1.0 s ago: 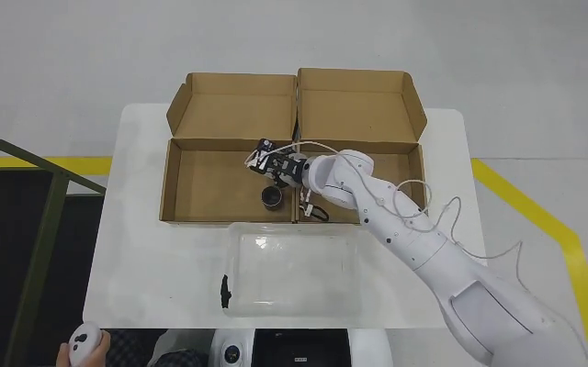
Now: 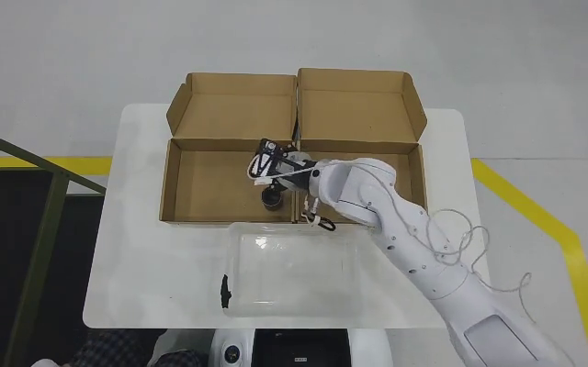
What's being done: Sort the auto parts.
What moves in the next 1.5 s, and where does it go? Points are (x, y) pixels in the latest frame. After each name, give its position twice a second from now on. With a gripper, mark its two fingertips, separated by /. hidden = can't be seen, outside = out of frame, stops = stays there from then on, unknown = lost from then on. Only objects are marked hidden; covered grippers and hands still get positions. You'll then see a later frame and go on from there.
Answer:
robot's right gripper: (254, 175)/(267, 146) (286, 189)/(313, 144) (347, 202)/(392, 152) (398, 216)/(452, 177)

